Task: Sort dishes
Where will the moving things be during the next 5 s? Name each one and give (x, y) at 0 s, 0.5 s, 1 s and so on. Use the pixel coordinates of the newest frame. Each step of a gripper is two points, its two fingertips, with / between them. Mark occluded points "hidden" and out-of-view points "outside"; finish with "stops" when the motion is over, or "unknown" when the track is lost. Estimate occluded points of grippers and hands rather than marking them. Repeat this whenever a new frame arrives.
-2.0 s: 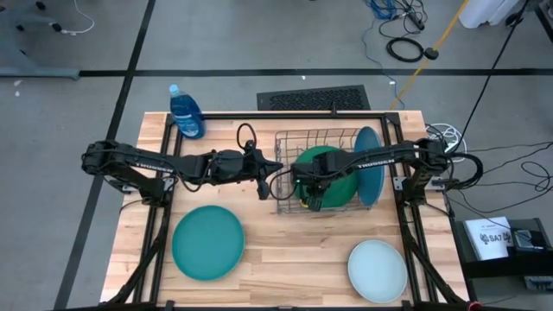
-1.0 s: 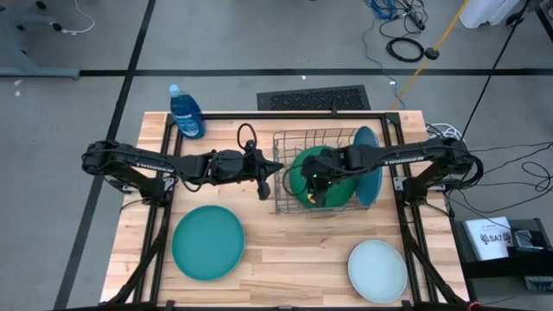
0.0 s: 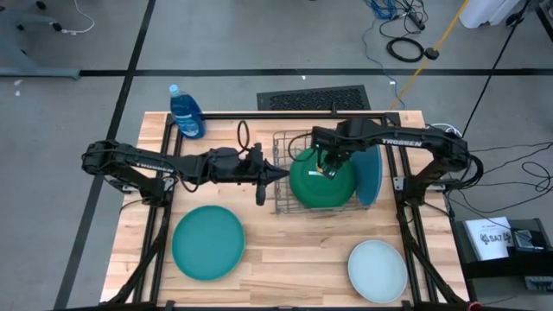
blue plate: (367, 166) (367, 166) (369, 164) (371, 162) (365, 160) (364, 163) (362, 166) (360, 170) (358, 173) (361, 164) (363, 162)
wire dish rack: (321, 171) (321, 171) (321, 171) (321, 171) (314, 173) (314, 177) (313, 177) (313, 178) (313, 178) (316, 173) (318, 171)
robot's left gripper: (288, 174)/(288, 174) (288, 177)/(288, 177) (288, 181)/(288, 181) (288, 183)/(288, 183) (288, 183)/(288, 183) (288, 183)/(288, 183) (286, 183)/(286, 184) (305, 188)/(301, 204) (310, 196)/(302, 208) (310, 180)/(306, 192) (308, 180)/(307, 185)
robot's right gripper: (332, 160)/(337, 153) (332, 161)/(339, 150) (336, 163)/(344, 153) (334, 167)/(340, 158) (327, 168)/(333, 160) (326, 165)/(326, 164) (326, 163)/(326, 163) stops

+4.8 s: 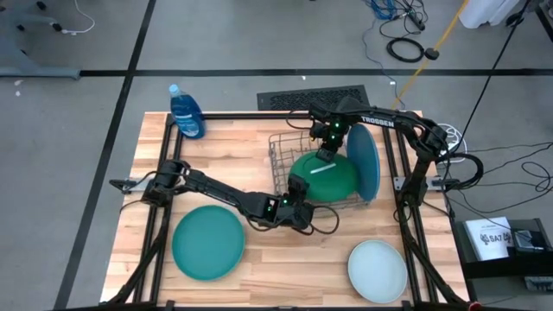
green plate: (323, 176) (324, 175) (323, 177) (321, 178) (314, 175) (310, 172) (311, 169) (310, 169) (312, 171) (315, 176) (313, 178)
blue plate: (363, 162) (364, 162) (362, 171) (359, 179) (353, 183) (349, 185) (349, 185) (348, 191) stops
wire dish rack: (318, 171) (319, 170) (317, 173) (315, 176) (308, 175) (306, 175) (306, 175) (305, 181) stops
robot's left gripper: (308, 180)/(307, 187) (307, 180)/(306, 184) (306, 184)/(306, 186) (300, 180)/(300, 181) (294, 176)/(294, 176) (292, 174)/(292, 174) (292, 170)/(292, 170) (290, 164)/(290, 164) (285, 156)/(285, 156) (295, 148)/(295, 148) (305, 140)/(305, 140)
robot's right gripper: (324, 161)/(324, 161) (325, 159)/(325, 159) (324, 152)/(325, 149) (325, 139)/(327, 135) (324, 139)/(326, 134) (320, 144)/(321, 139) (319, 151)/(320, 146) (319, 151)/(320, 146) (319, 151)/(320, 145) (332, 145)/(332, 139) (351, 149)/(351, 143)

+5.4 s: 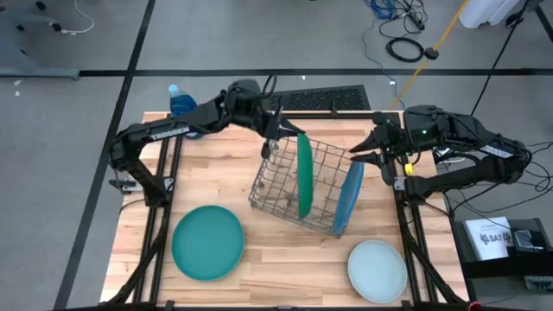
green plate: (305, 175) (308, 175) (320, 173) (332, 171) (323, 182) (313, 187) (321, 179) (311, 173) (307, 173) (319, 181) (331, 176)
robot's left gripper: (304, 136)/(304, 136) (312, 138)/(312, 138) (323, 142)/(323, 142) (329, 129)/(329, 129) (326, 147)/(326, 147) (322, 153)/(322, 153) (324, 142)/(324, 142) (316, 127)/(316, 127) (308, 139)/(308, 139) (322, 138)/(322, 138) (335, 140)/(335, 140)
robot's right gripper: (349, 159)/(349, 153) (343, 168)/(342, 162) (337, 168)/(336, 161) (337, 167)/(336, 161) (333, 163)/(333, 156) (327, 163)/(327, 148) (331, 156)/(331, 140) (342, 164)/(341, 149) stops

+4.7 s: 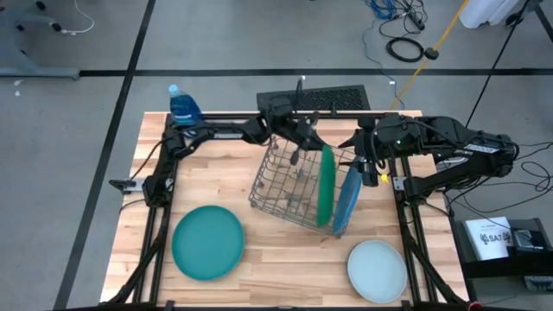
green plate: (326, 185) (334, 171) (334, 159) (334, 148) (334, 139) (331, 141) (327, 146) (317, 158) (319, 168) (321, 178) (321, 189)
blue plate: (348, 194) (348, 194) (348, 194) (349, 194) (352, 182) (353, 180) (353, 180) (342, 198) (343, 204) stops
wire dish rack: (305, 184) (305, 184) (305, 184) (306, 184) (308, 175) (309, 174) (309, 174) (303, 184) stops
robot's left gripper: (329, 149)/(329, 149) (335, 134)/(335, 134) (326, 120)/(326, 120) (320, 114)/(320, 114) (312, 108)/(312, 108) (312, 114)/(312, 114) (312, 124)/(312, 124) (302, 128)/(303, 130) (279, 140)/(284, 149) (286, 163)/(288, 174) (286, 160)/(287, 170)
robot's right gripper: (338, 163)/(338, 148) (338, 163)/(338, 148) (339, 163)/(338, 148) (338, 163)/(338, 148) (338, 138)/(344, 124) (328, 133)/(336, 121) (328, 134)/(331, 129) (325, 133)/(325, 133) (326, 136)/(326, 136) (328, 162)/(328, 162) (320, 174)/(320, 174)

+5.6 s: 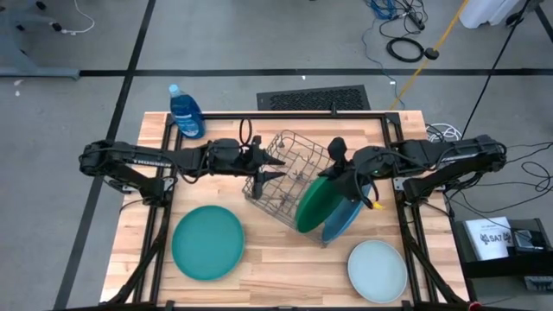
green plate: (321, 202) (325, 201) (330, 205) (333, 205) (331, 200) (328, 195) (334, 200) (333, 206) (330, 206) stops
blue plate: (347, 208) (347, 207) (352, 207) (355, 208) (356, 209) (357, 210) (359, 210) (362, 212) (357, 214) (351, 217) (350, 219)
wire dish rack: (302, 187) (302, 187) (304, 189) (306, 190) (307, 191) (308, 192) (309, 193) (311, 194) (308, 195) stops
robot's left gripper: (285, 164)/(285, 174) (286, 168)/(285, 178) (287, 166)/(286, 175) (287, 165)/(287, 174) (291, 166)/(291, 176) (311, 175)/(311, 185) (311, 178)/(310, 188) (311, 185)/(309, 195) (310, 186)/(309, 196) stops
robot's right gripper: (318, 176)/(318, 175) (321, 180)/(321, 180) (325, 187)/(325, 187) (333, 194)/(333, 193) (334, 191)/(334, 191) (332, 186)/(332, 186) (334, 195)/(334, 195) (334, 200)/(334, 200) (330, 197)/(330, 197) (331, 187)/(331, 187) (332, 188)/(332, 188)

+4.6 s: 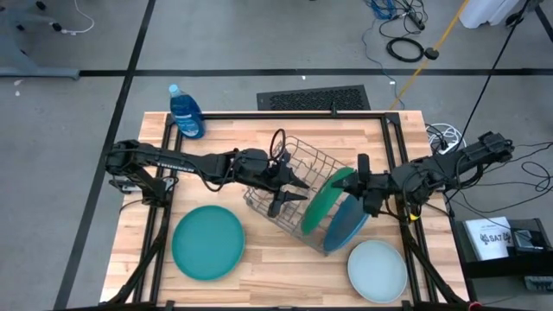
green plate: (327, 201) (328, 206) (324, 213) (325, 212) (329, 211) (333, 214) stops
blue plate: (349, 218) (350, 219) (345, 227) (344, 228) (348, 230) (357, 233) (360, 233) (356, 232) (351, 230) stops
wire dish rack: (303, 194) (305, 196) (302, 199) (302, 199) (304, 199) (308, 202) stops
robot's right gripper: (332, 187)/(332, 186) (332, 189)/(332, 189) (328, 193)/(328, 191) (329, 198)/(326, 186) (335, 198)/(331, 183) (346, 208)/(339, 193) (348, 212)/(341, 196) (348, 210)/(341, 194) (348, 209)/(340, 191) (367, 209)/(357, 190) (371, 227)/(363, 215)

